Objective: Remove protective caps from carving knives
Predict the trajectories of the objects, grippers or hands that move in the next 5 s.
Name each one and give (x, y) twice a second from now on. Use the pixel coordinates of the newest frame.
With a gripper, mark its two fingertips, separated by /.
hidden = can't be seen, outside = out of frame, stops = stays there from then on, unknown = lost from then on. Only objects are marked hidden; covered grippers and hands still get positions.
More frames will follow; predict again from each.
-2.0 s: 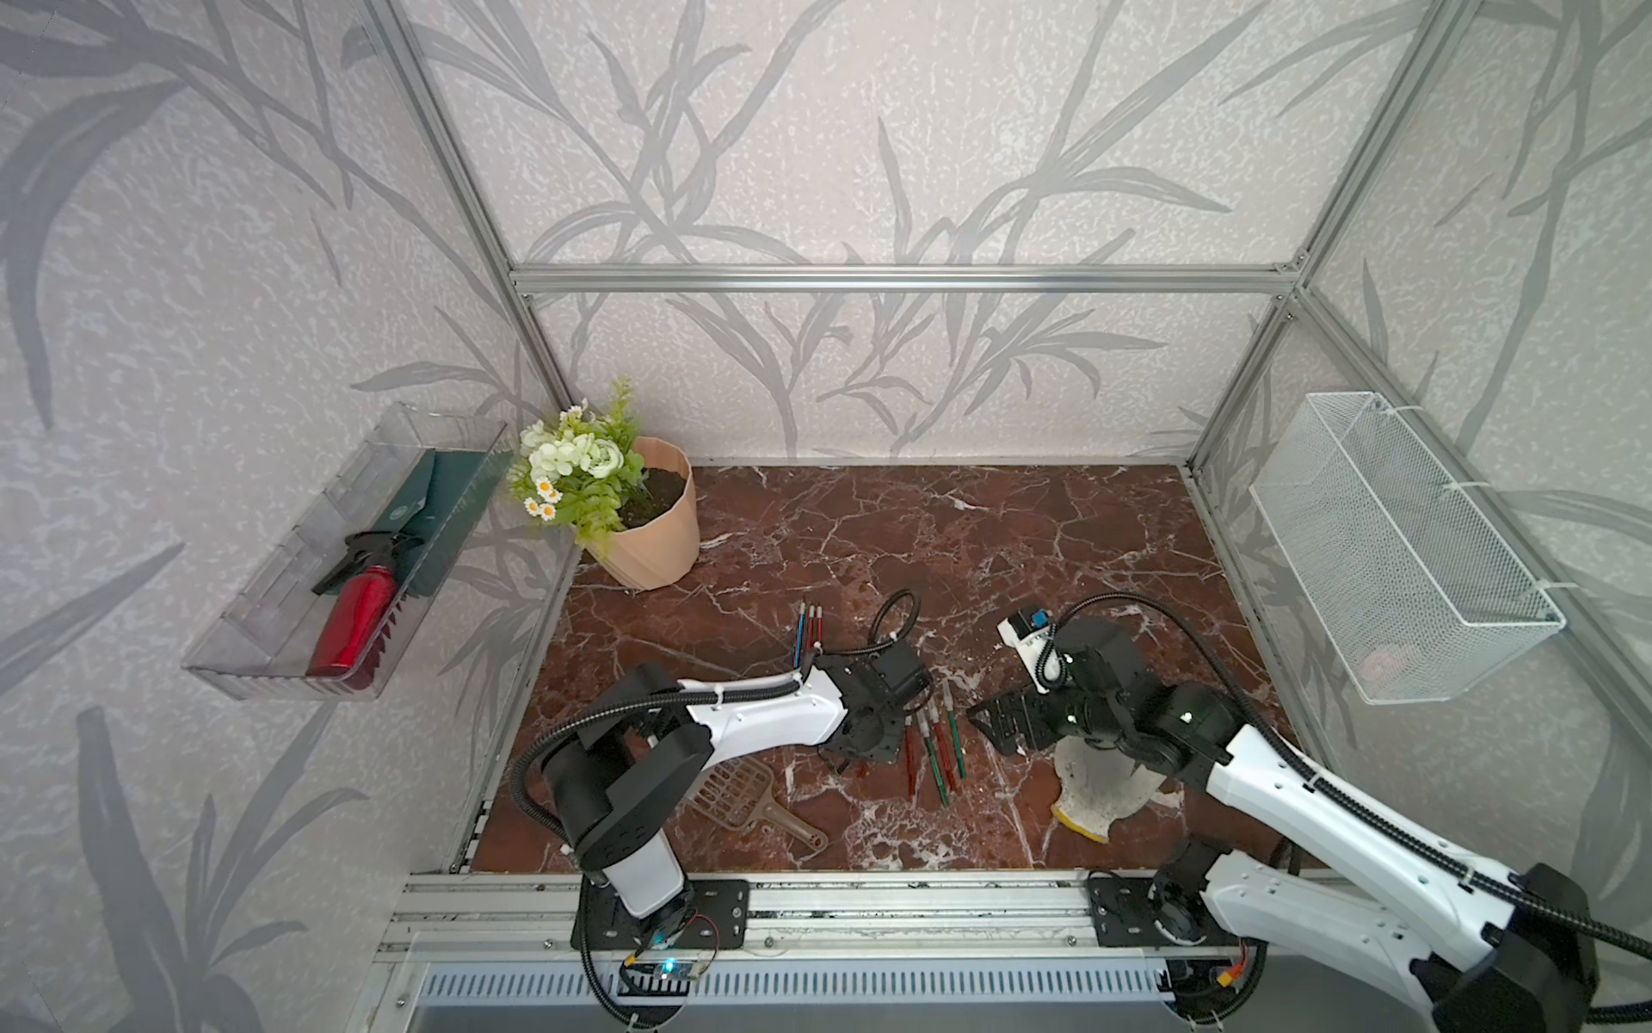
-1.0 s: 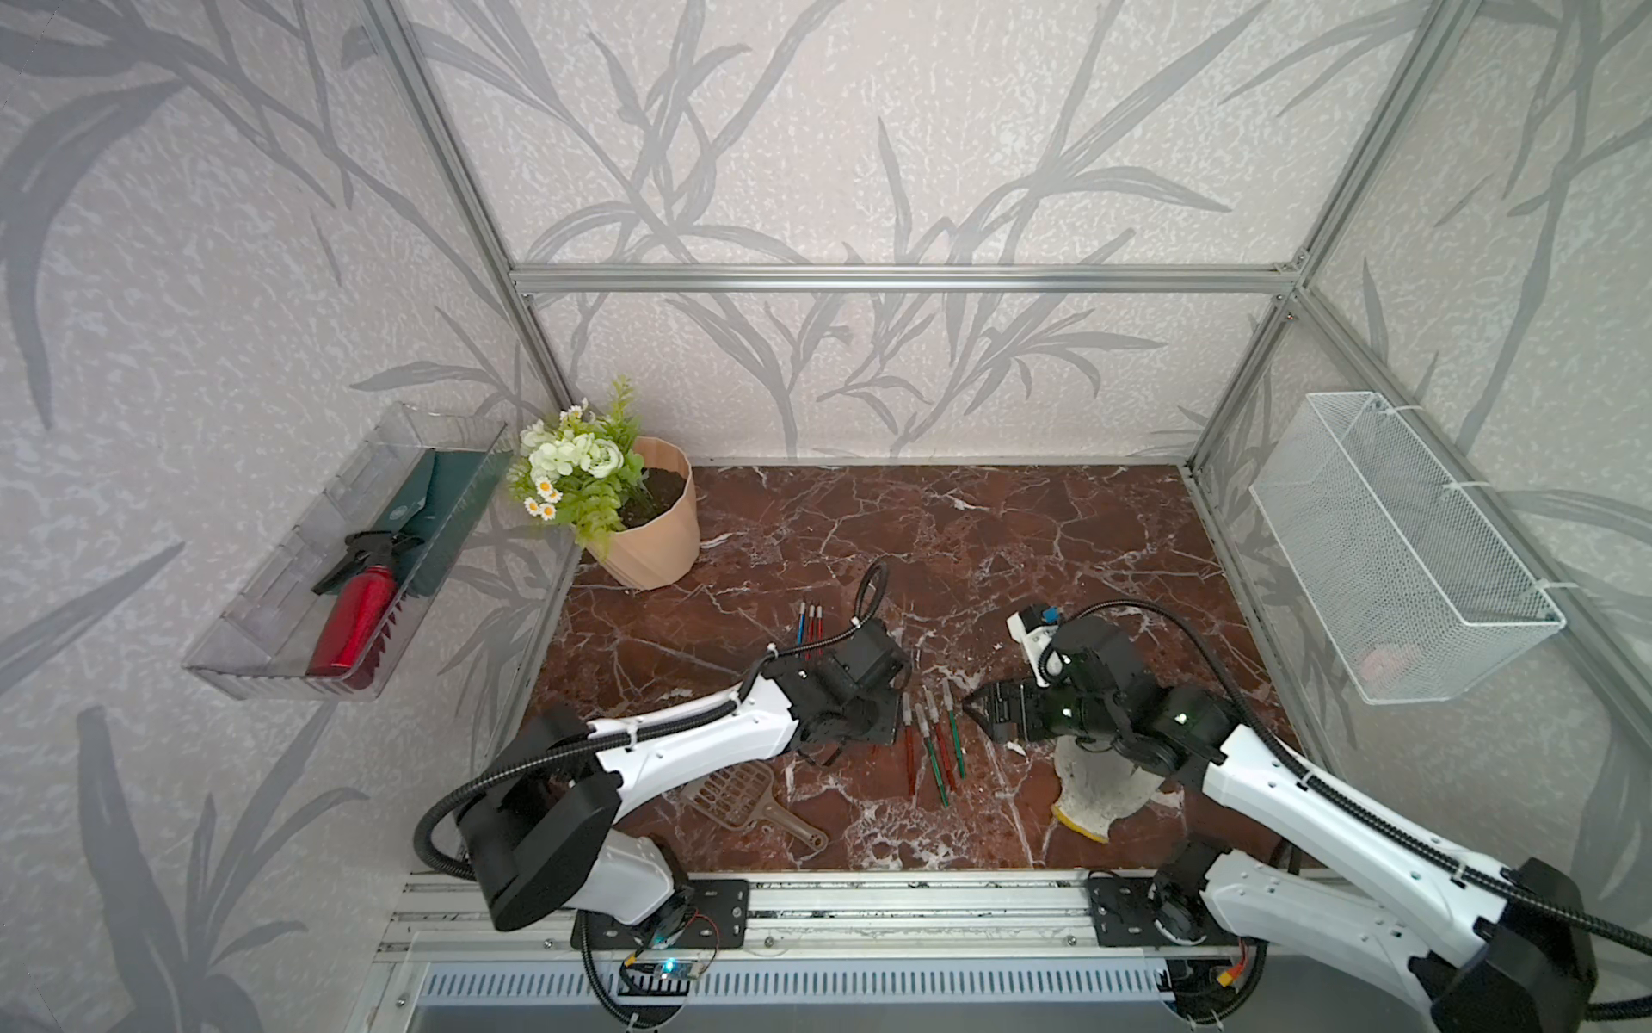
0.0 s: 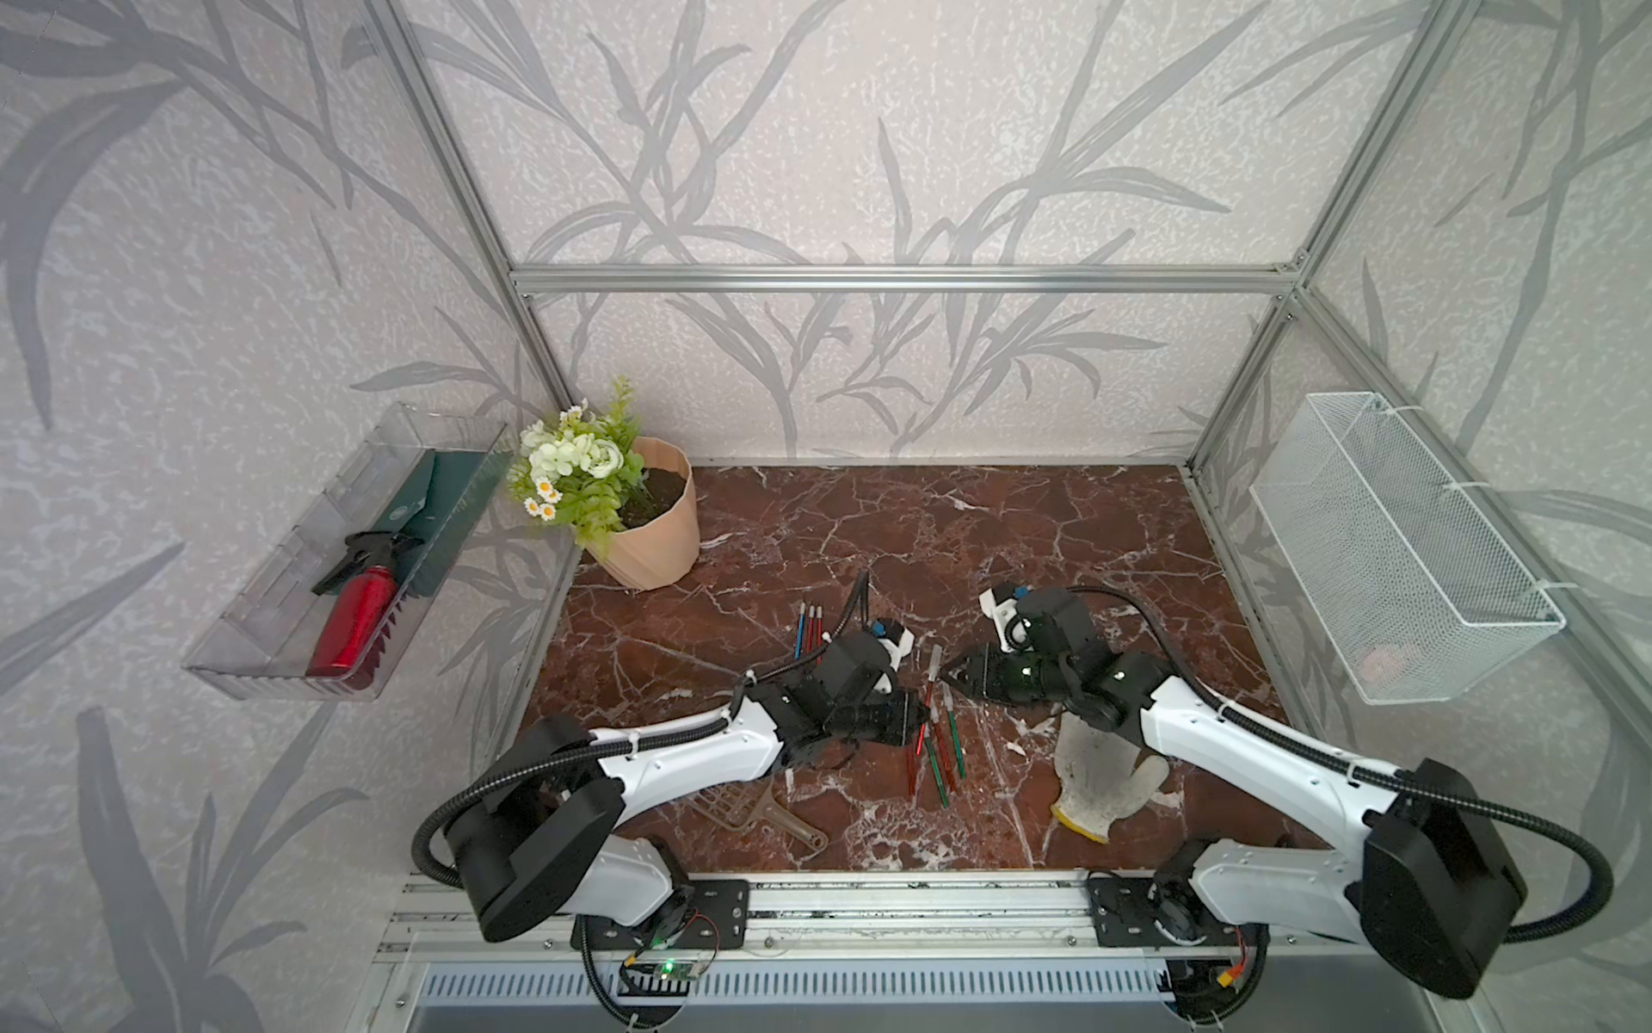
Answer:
translucent knife cap: (934, 659) (937, 656) (937, 656) (937, 656) (937, 656) (937, 656) (940, 652) (943, 647) (945, 643) (950, 637) (967, 626)
right gripper: (939, 669)/(950, 684) (934, 656)/(942, 669) (933, 653)/(939, 664) (932, 651)/(937, 660) (932, 651)/(937, 658) (932, 651)/(937, 656) (934, 647)/(940, 652) (938, 642)/(943, 647) (942, 638)/(947, 643) (947, 630)/(952, 635) (964, 615)/(970, 621)

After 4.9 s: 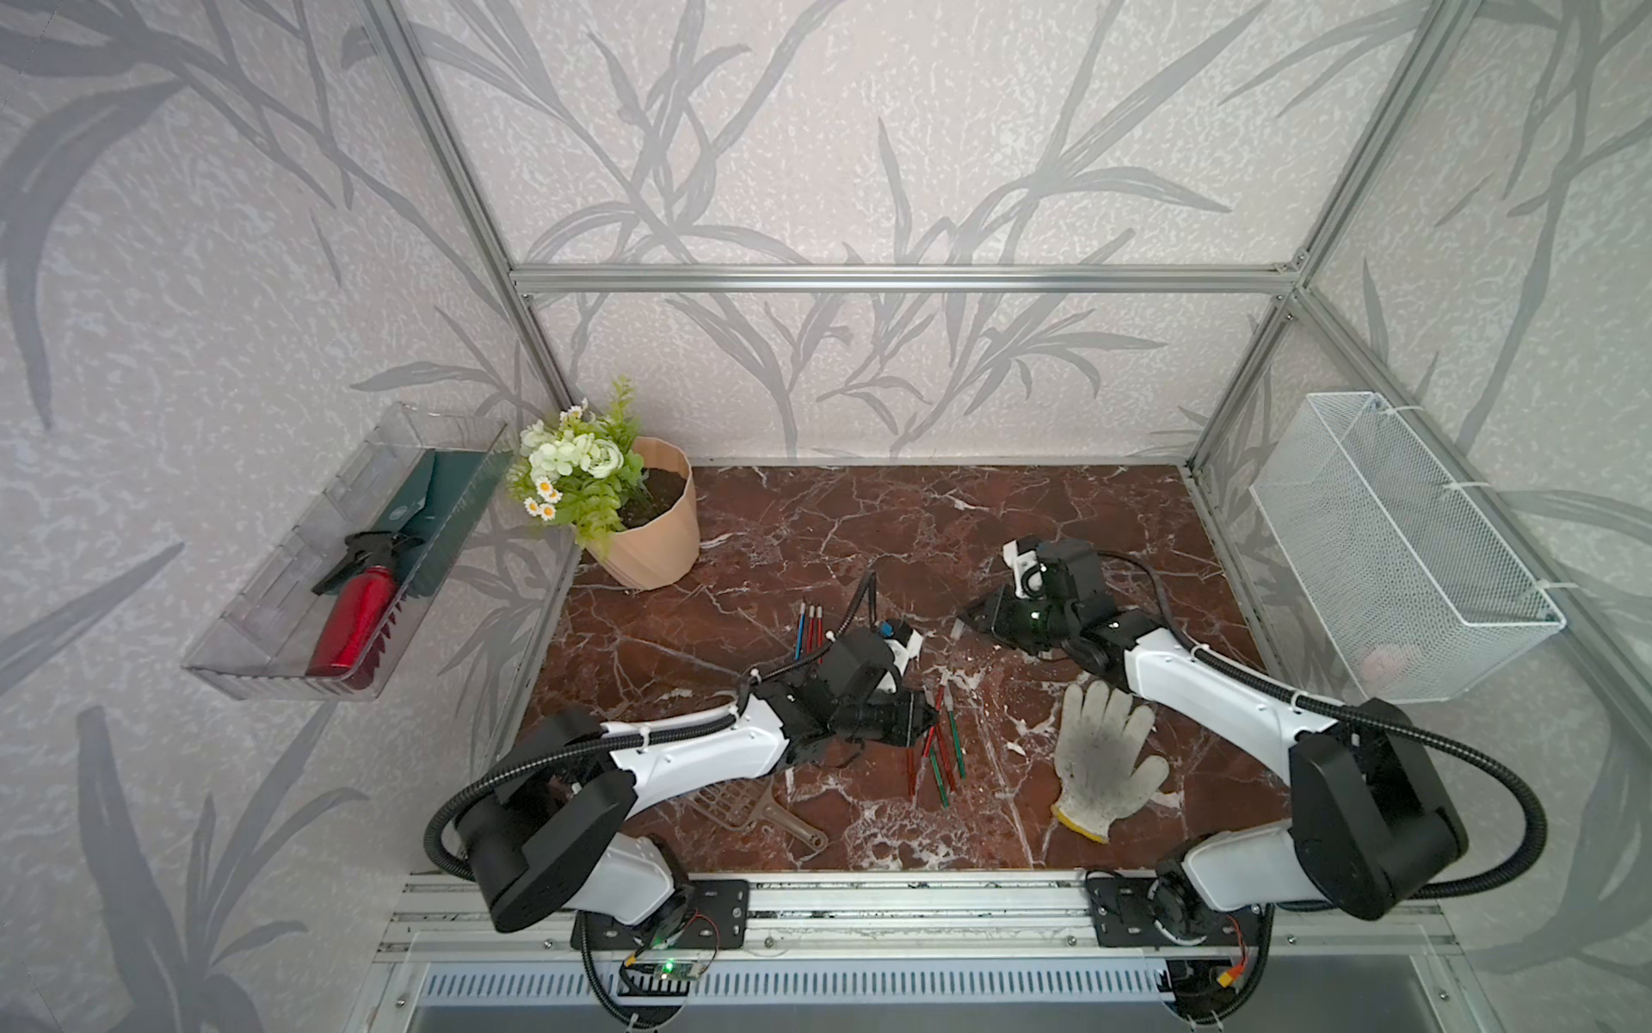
red carving knife: (924, 713) (920, 714) (914, 713) (900, 701) (886, 689) (875, 679) (875, 679) (875, 679) (875, 679) (865, 679) (813, 666)
translucent knife cap: (960, 625) (995, 629) (1025, 634) (1039, 641) (1053, 648) (1063, 653) (1061, 653) (1061, 653) (1061, 653) (1061, 653) hidden
left gripper: (924, 715)/(929, 721) (918, 715)/(924, 721) (911, 713)/(916, 719) (896, 704)/(902, 709) (882, 695)/(889, 700) (870, 687)/(878, 692) (870, 687)/(878, 692) (870, 687)/(878, 692) (870, 687)/(878, 692) (860, 687)/(867, 692) (810, 683)/(818, 686)
right gripper: (958, 615)/(963, 620) (991, 619)/(997, 624) (1020, 624)/(1027, 629) (1032, 631)/(1041, 634) (1045, 638)/(1055, 639) (1055, 643)/(1066, 643) (1053, 643)/(1064, 643) (1051, 643)/(1066, 643) (1048, 643)/(1069, 643) (1048, 640)/(1069, 640) (1037, 638)/(1051, 651)

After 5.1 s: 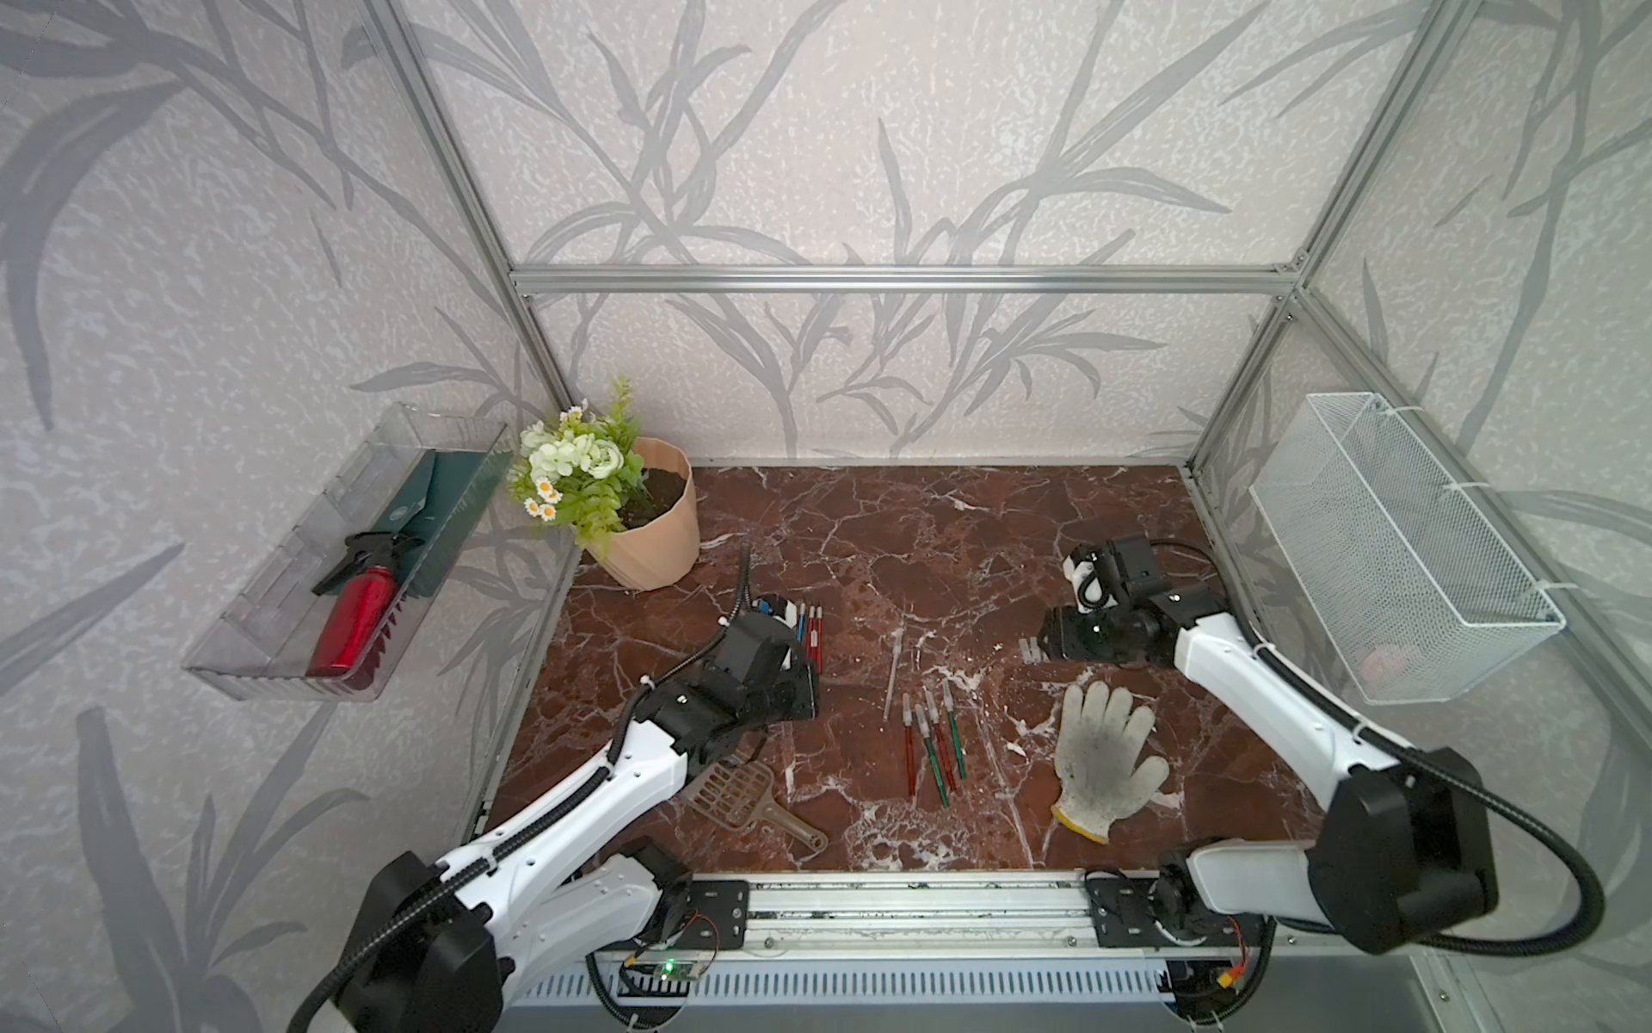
left gripper: (800, 682)/(808, 684) (782, 665)/(790, 668) (783, 652)/(793, 652) stops
right gripper: (1035, 638)/(1048, 653) (1003, 657)/(1024, 683) (994, 664)/(1020, 692) stops

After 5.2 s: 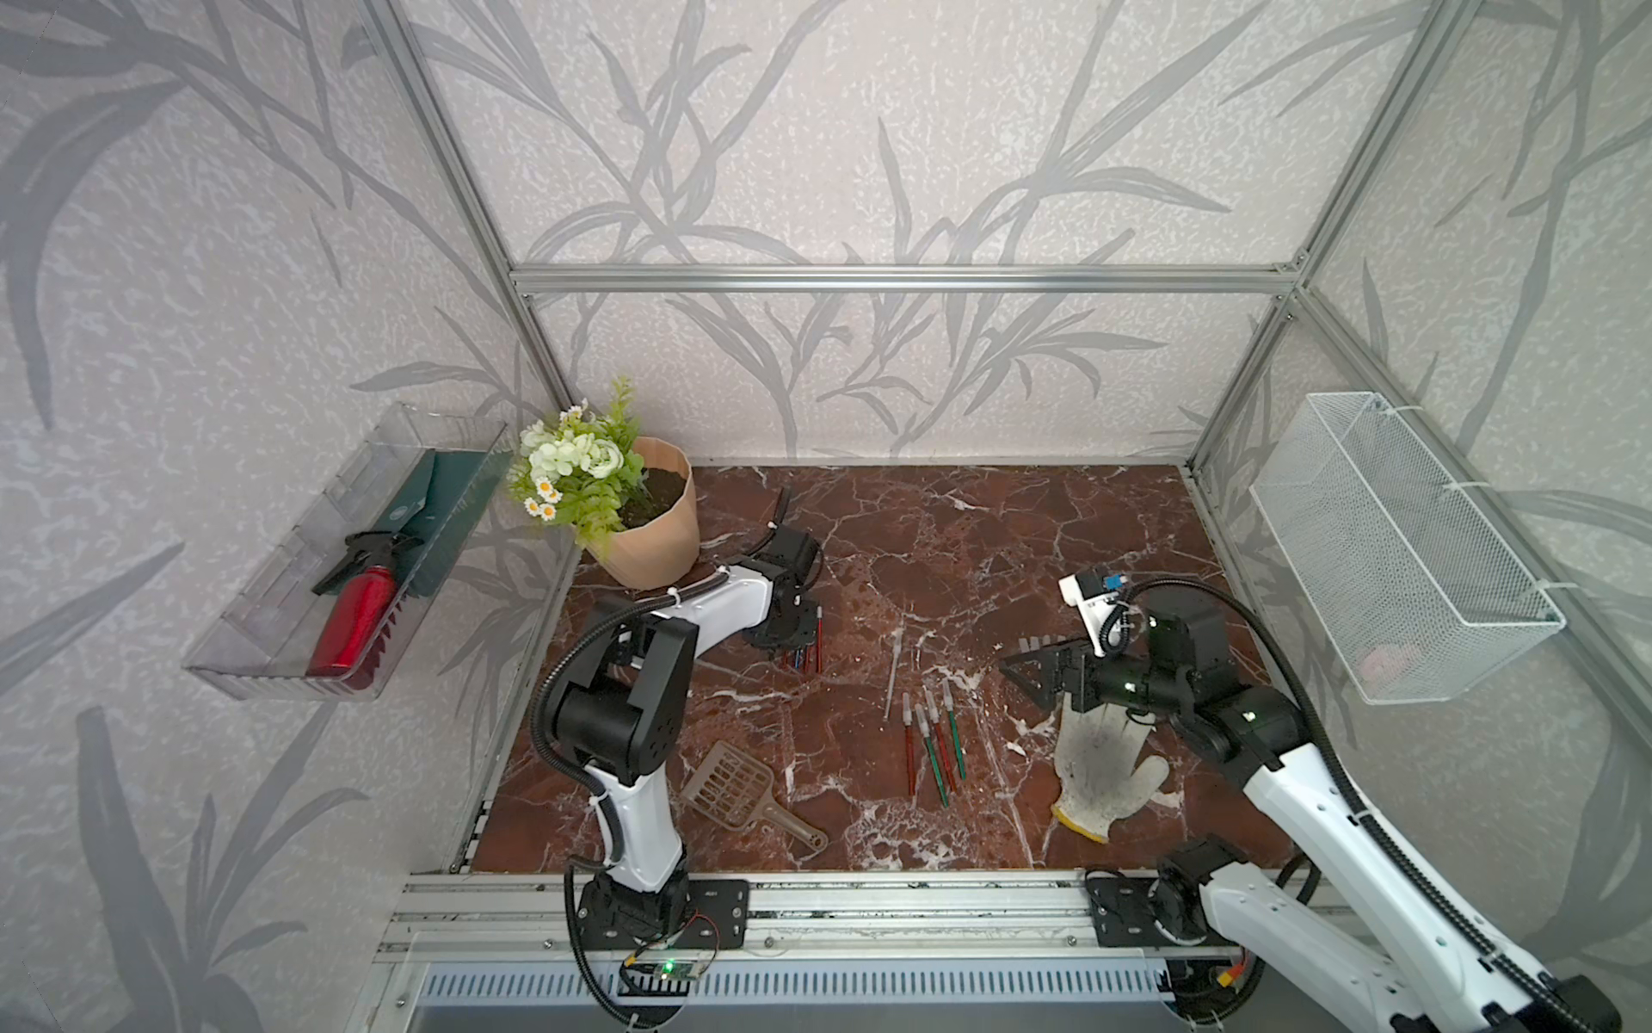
left gripper: (780, 643)/(803, 643) (797, 645)/(820, 648) (834, 660)/(856, 665) (863, 672)/(884, 677) (875, 682)/(896, 687) (880, 682)/(901, 687) (880, 688)/(901, 691) (884, 690)/(897, 692) (887, 688)/(897, 691) (893, 684)/(901, 687) (912, 682)/(920, 687)
right gripper: (1001, 666)/(1030, 697) (1002, 668)/(1030, 699) (1004, 670)/(1030, 701) (999, 677)/(1024, 708) (994, 682)/(1019, 713) (991, 682)/(1017, 713) (991, 682)/(1017, 713) (991, 682)/(1017, 713) (990, 681)/(1016, 712) (986, 677)/(1012, 708) (973, 659)/(995, 684)

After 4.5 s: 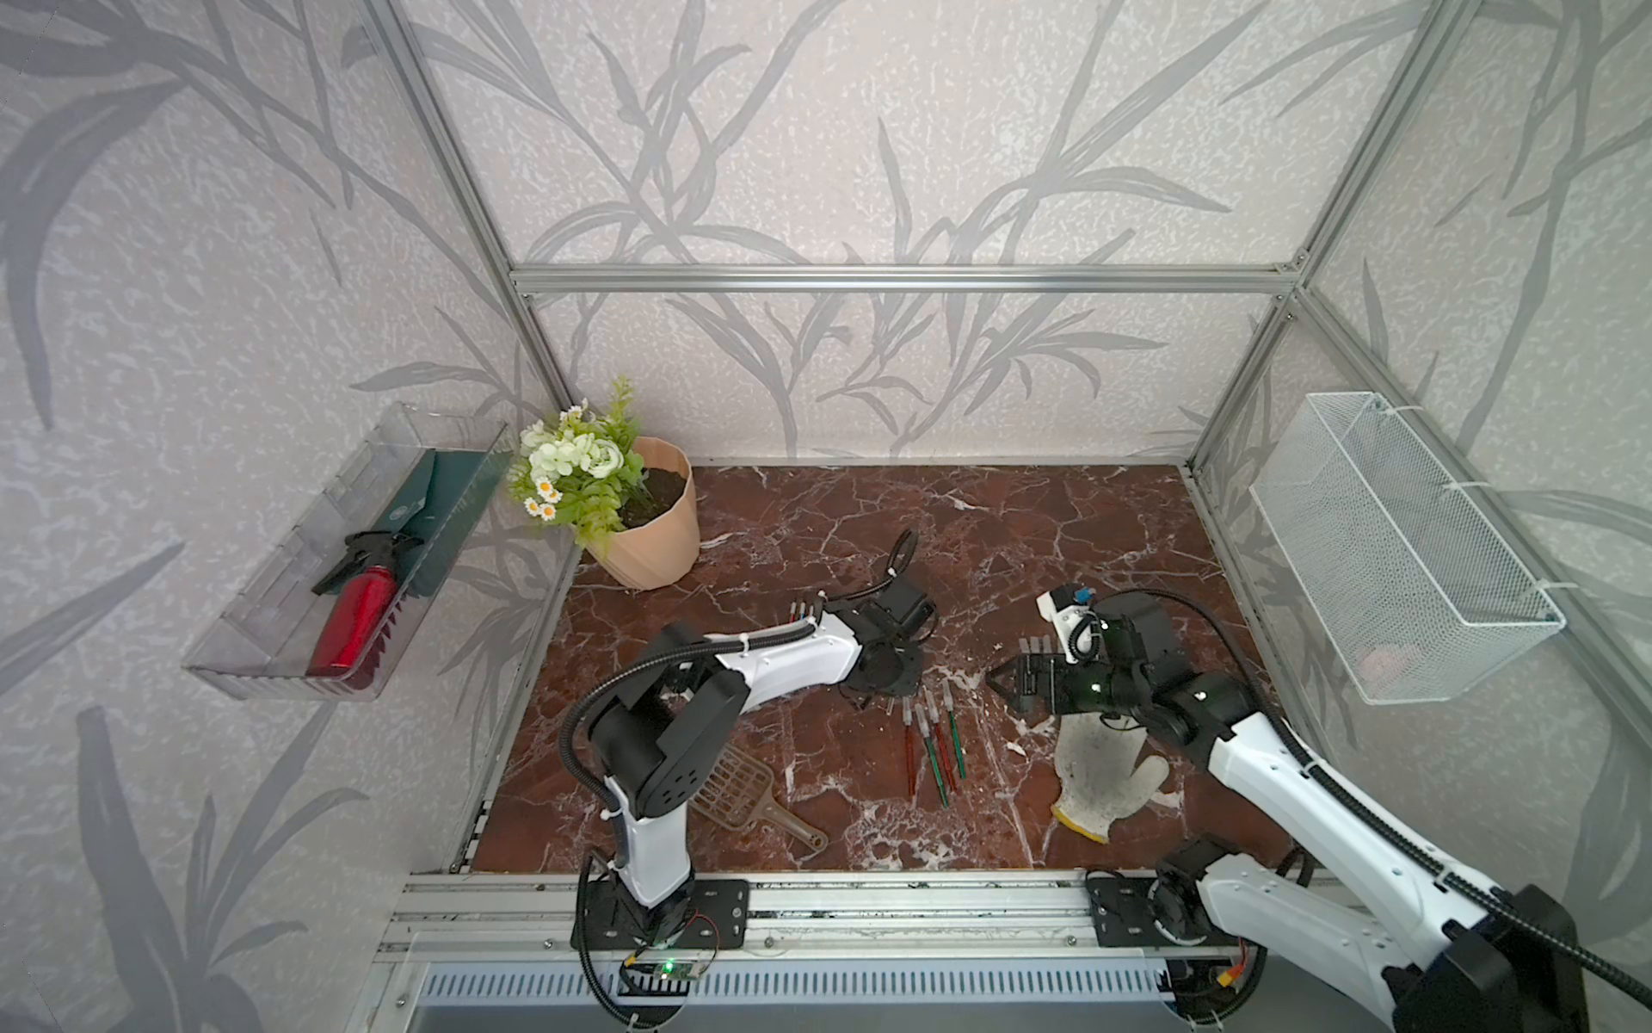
silver carving knife: (898, 677) (918, 674) (930, 672) stops
left gripper: (893, 684)/(901, 687) (912, 682)/(920, 687) (925, 680)/(932, 685) (931, 677)/(938, 682) stops
right gripper: (986, 677)/(1012, 708) (973, 659)/(995, 684) (966, 637)/(983, 656) (961, 624)/(975, 643) (952, 619)/(963, 635) (946, 617)/(955, 631) stops

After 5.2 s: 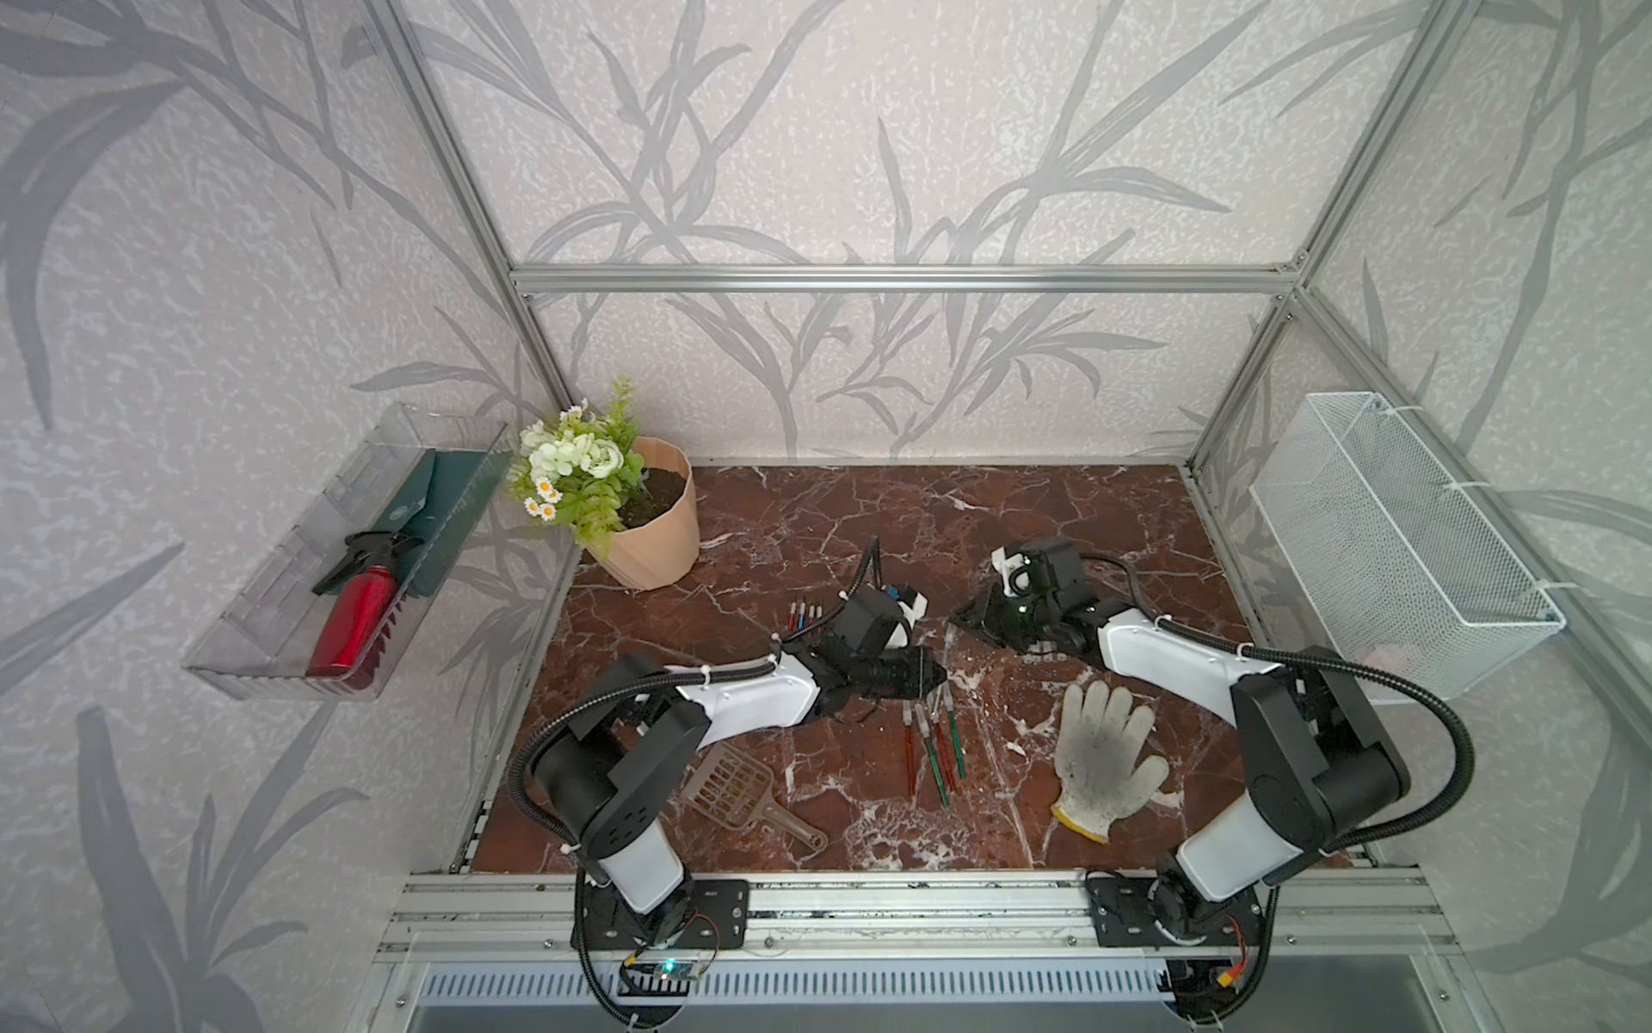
translucent knife cap: (953, 625) (954, 625) (956, 624) (961, 615) (982, 591) (1014, 625) (1009, 640) stops
right gripper: (950, 617)/(955, 622) (951, 616)/(956, 621) (954, 614)/(959, 619) (962, 602)/(967, 607) (984, 577)/(989, 582) (1012, 609)/(1017, 615) (1007, 630)/(1014, 633) (1004, 640)/(1014, 640) stops

